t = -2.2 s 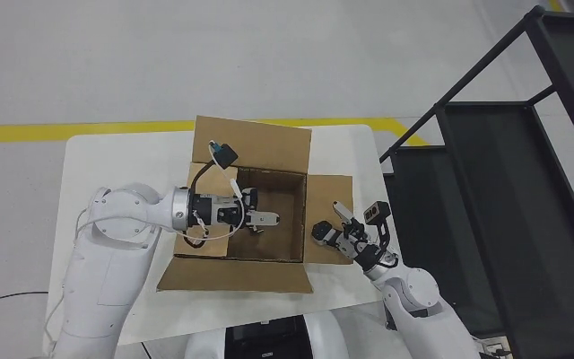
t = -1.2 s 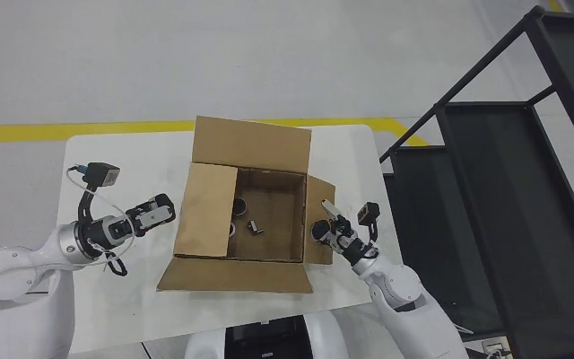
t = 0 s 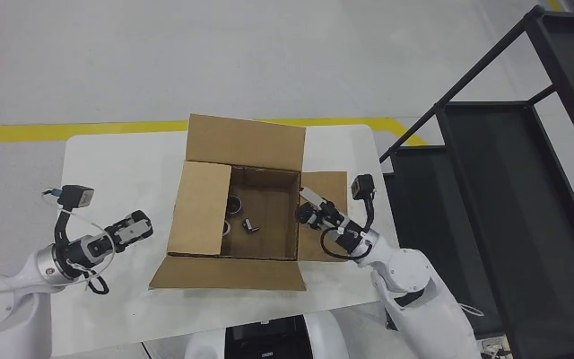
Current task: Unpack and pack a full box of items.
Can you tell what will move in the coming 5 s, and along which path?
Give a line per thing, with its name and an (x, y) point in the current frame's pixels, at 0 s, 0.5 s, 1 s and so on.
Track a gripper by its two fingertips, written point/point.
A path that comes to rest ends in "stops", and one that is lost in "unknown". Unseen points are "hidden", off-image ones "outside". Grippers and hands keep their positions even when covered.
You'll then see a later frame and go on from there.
robot's left gripper: (155, 218)/(147, 225) (135, 229)/(119, 239) (135, 229)/(119, 239) (135, 229)/(119, 239) (135, 229)/(119, 239) (135, 229)/(119, 239) (135, 229)/(119, 239) (136, 229)/(120, 239) (80, 224)/(34, 255) (87, 222)/(35, 251) (105, 217)/(64, 240)
robot's right gripper: (304, 190)/(300, 210) (259, 191)/(274, 216) (259, 190)/(274, 216) (259, 190)/(274, 216) (239, 179)/(262, 206) (213, 183)/(241, 209) (190, 182)/(215, 207) (146, 194)/(178, 210) (112, 197)/(151, 214) (109, 202)/(150, 223) (121, 201)/(168, 217)

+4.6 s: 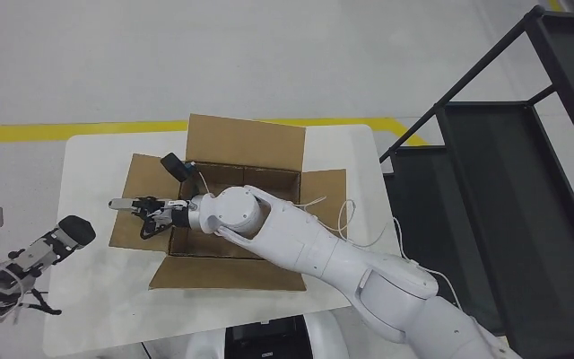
robot's left gripper: (92, 220)/(43, 247) (104, 219)/(63, 243) (74, 221)/(22, 251) (87, 229)/(36, 257) (134, 240)/(97, 265) (136, 229)/(106, 246) stops
robot's right gripper: (110, 201)/(151, 222) (115, 202)/(162, 217) (114, 190)/(156, 207) (183, 193)/(205, 211) (216, 197)/(245, 215) (220, 195)/(258, 217) (218, 193)/(258, 215) (218, 193)/(258, 215) (218, 193)/(258, 215) (218, 193)/(258, 215) (217, 185)/(261, 209)

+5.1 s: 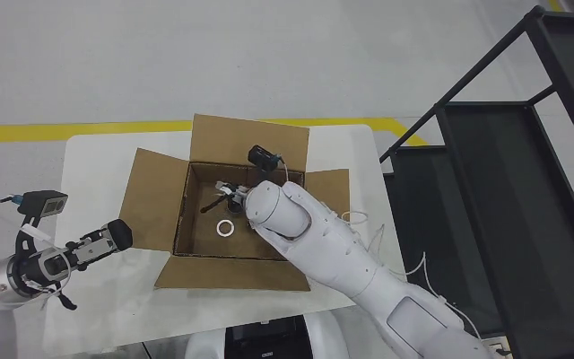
hollow metal cylinder: (235, 207) (235, 207) hidden hidden (228, 207) (262, 201) (305, 194) (321, 190) (322, 191) (353, 193) (371, 211)
robot's right gripper: (215, 183)/(260, 205) (214, 190)/(259, 208) (214, 196)/(258, 212) (225, 201)/(242, 207) (214, 204)/(234, 209) (258, 194)/(278, 201) (317, 190)/(329, 205) (325, 182)/(335, 197) (325, 182)/(335, 197) (355, 184)/(364, 199) (379, 206)/(388, 222)

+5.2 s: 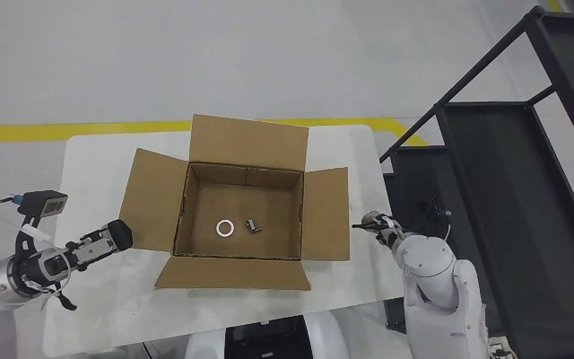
hollow metal cylinder: (370, 222) (365, 232) (364, 235) (365, 236) (366, 237) (369, 237) (369, 237) hidden (369, 237) stops
robot's right gripper: (372, 213)/(382, 228) (364, 223)/(375, 238) (364, 225)/(373, 241) (364, 225)/(373, 241) (364, 225)/(373, 244) (388, 203)/(404, 248) (382, 162)/(397, 204) (301, 174)/(339, 197) (258, 200)/(309, 212) (254, 195)/(305, 208) (247, 199)/(298, 208)

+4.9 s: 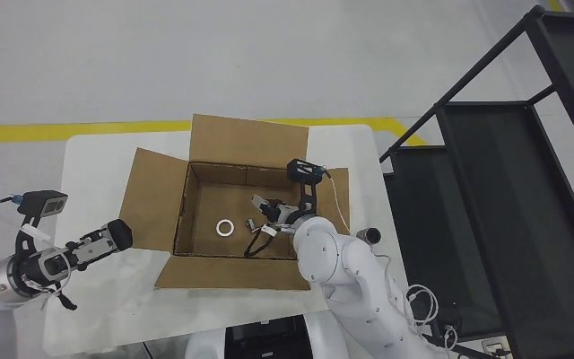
white ring: (225, 228) (225, 228) (225, 228) (225, 228) (225, 228) (226, 227) (232, 225) (238, 233) stops
robot's right gripper: (251, 197)/(302, 209) (233, 205)/(284, 207) (234, 206)/(284, 207) (234, 206)/(284, 207) (234, 220)/(280, 210) (226, 226)/(270, 213) (235, 221)/(257, 214) (226, 223)/(271, 210) (238, 218)/(261, 212) (244, 221)/(259, 217) (249, 212)/(249, 212)

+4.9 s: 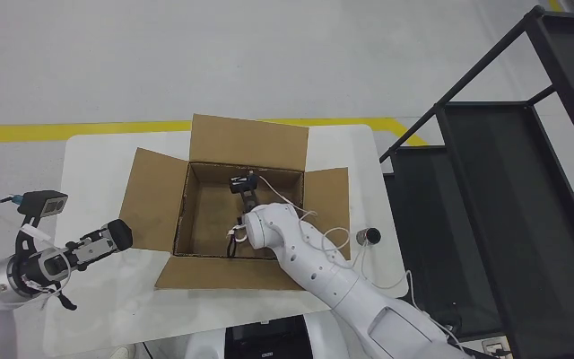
small metal elbow fitting: hidden (249, 206) (288, 190) (349, 190) (369, 225) (359, 257) (365, 267) (365, 261) (359, 263) (358, 263) (368, 267)
robot's right gripper: (248, 215)/(249, 215) (251, 201)/(252, 200) (285, 185)/(286, 185) (354, 181)/(355, 181) (368, 218)/(368, 218) (362, 245)/(363, 246) (374, 258)/(374, 259) (374, 251)/(374, 252) (365, 253)/(366, 253) (365, 253)/(366, 253) (376, 258)/(376, 258)

